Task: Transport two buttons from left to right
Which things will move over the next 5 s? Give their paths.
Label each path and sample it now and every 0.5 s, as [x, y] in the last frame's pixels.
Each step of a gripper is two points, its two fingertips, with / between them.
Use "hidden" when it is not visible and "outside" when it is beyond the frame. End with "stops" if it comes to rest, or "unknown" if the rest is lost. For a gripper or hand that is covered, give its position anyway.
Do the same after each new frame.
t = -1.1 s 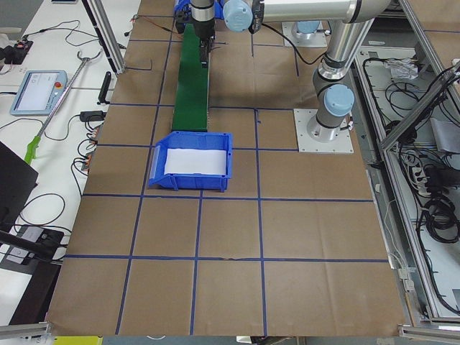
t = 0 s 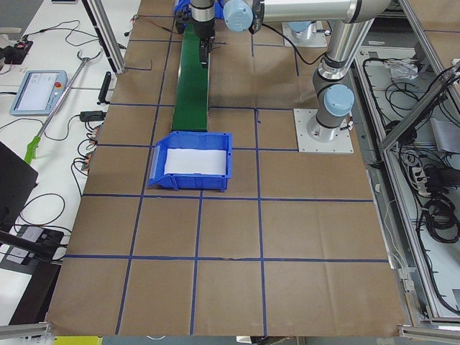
robot's right gripper: outside [197, 2]/outside [196, 2]/outside outside outside outside outside outside stops

